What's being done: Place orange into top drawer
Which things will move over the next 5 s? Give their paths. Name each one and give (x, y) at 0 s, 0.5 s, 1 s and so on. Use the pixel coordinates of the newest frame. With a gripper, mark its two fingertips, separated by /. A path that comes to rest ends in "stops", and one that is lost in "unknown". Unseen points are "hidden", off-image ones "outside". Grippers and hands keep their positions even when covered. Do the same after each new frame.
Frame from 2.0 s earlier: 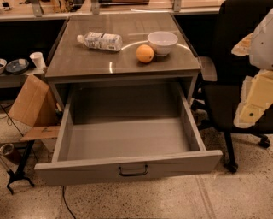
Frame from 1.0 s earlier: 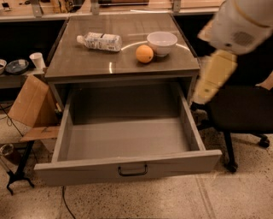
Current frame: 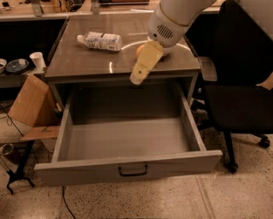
robot gripper with yellow fingers: (135, 82)/(151, 35) (136, 74)/(163, 40) (136, 70)/(172, 44) (135, 67)/(178, 48) (134, 64)/(184, 52) (134, 57)/(185, 54) (135, 55)/(187, 55) (130, 54)/(180, 60) (125, 49)/(173, 64) (120, 45)/(166, 65) (116, 41)/(160, 64)

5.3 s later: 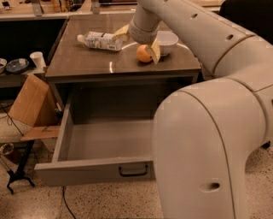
orange: (145, 54) (145, 54) (145, 54) (145, 54) (146, 54) (146, 53) (152, 56) (162, 70) (164, 96) (161, 117) (157, 129)
robot gripper with yellow fingers: (113, 39)/(156, 62) (110, 38)/(153, 63) (114, 39)/(156, 62) (121, 43)/(157, 62) (128, 45)/(157, 61) (135, 47)/(156, 59) (142, 52)/(163, 61) (153, 66)/(172, 76) (155, 92)/(173, 100) (153, 116)/(169, 119) (148, 128)/(162, 129)

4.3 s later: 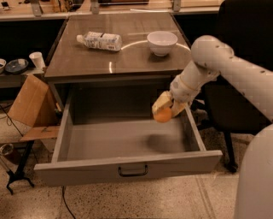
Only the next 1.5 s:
orange: (163, 113) (158, 125) (154, 130) (153, 133)
robot gripper with yellow fingers: (154, 112)/(171, 116) (150, 124)/(164, 126) (146, 129)/(160, 129) (144, 129)/(160, 128)

